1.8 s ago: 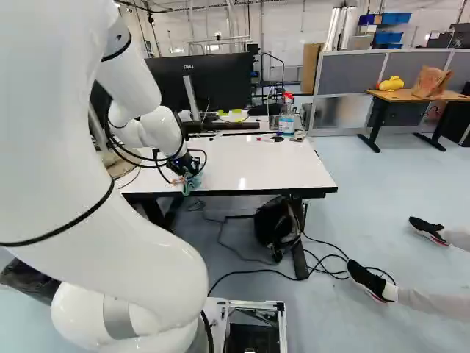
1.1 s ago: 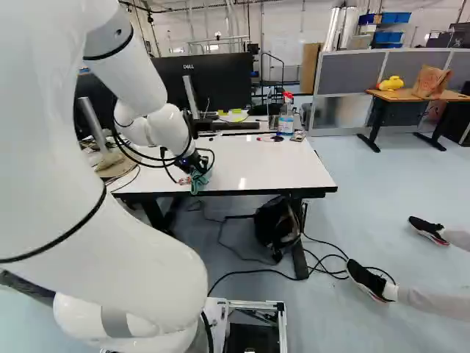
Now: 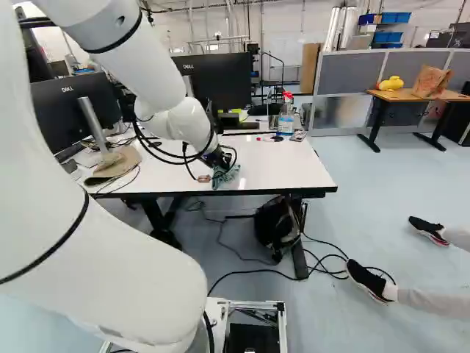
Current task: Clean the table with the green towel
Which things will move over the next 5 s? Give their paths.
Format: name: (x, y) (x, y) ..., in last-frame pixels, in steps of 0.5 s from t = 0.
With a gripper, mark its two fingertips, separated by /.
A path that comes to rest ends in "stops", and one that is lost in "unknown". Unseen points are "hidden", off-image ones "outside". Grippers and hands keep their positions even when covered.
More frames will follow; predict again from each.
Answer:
green towel: (225, 175) (223, 172) (215, 162) (205, 160) (195, 158) (191, 160) (190, 165) (189, 166) (189, 168) (189, 170) (189, 172)
robot's right gripper: (226, 174)/(230, 174) (226, 171)/(229, 172) (216, 160)/(220, 160) (205, 158)/(209, 158) (195, 157)/(199, 157) (187, 157)/(191, 156) (189, 164)/(193, 163) (189, 165)/(193, 165) (189, 168)/(193, 167) (190, 171)/(193, 171) (190, 174)/(193, 174)

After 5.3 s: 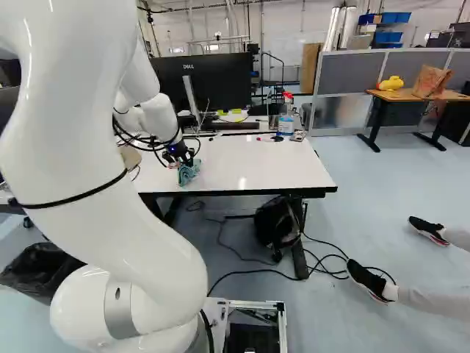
green towel: (189, 172) (194, 174) (202, 172) (204, 167) (203, 164) (194, 166) (184, 169) (181, 173) (187, 175) (197, 174) (206, 171)
robot's right gripper: (190, 175)/(193, 175) (198, 175)/(202, 175) (209, 173)/(213, 173) (213, 167)/(216, 167) (204, 166)/(207, 166) (193, 168)/(196, 167) (182, 171)/(186, 170) (181, 176)/(185, 175) (192, 176)/(196, 176) (203, 176)/(206, 176) (213, 172)/(216, 171)

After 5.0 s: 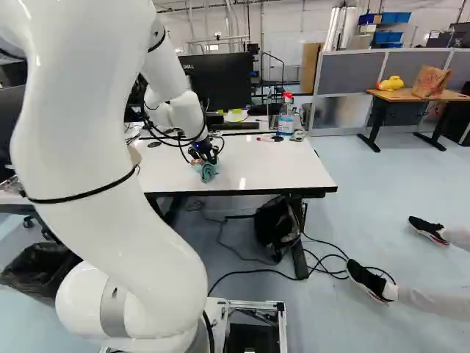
green towel: (206, 171) (206, 165) (201, 164) (190, 166) (181, 170) (184, 171) (185, 169) (195, 164) (206, 162) (212, 162) (218, 161)
robot's right gripper: (213, 172)/(216, 171) (210, 167)/(213, 167) (200, 166)/(203, 166) (189, 167)/(193, 167) (181, 172)/(185, 171) (189, 174)/(192, 173) (189, 170)/(193, 169) (197, 162)/(200, 162) (208, 162)/(212, 162) (220, 161)/(223, 161) (221, 161)/(224, 161)

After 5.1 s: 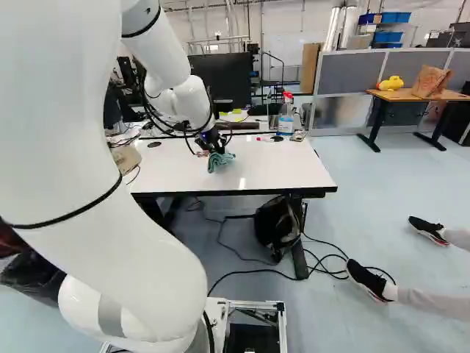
green towel: (220, 161) (222, 165) (223, 168) (225, 172) stops
robot's right gripper: (221, 161)/(224, 161) (222, 157)/(225, 157) (227, 156)/(231, 157) (216, 154)/(241, 156) (213, 153)/(243, 155) (207, 154)/(237, 155) (202, 155)/(232, 155) (202, 155)/(232, 156) (203, 157)/(233, 157) (204, 160)/(234, 160) (204, 163)/(234, 163)

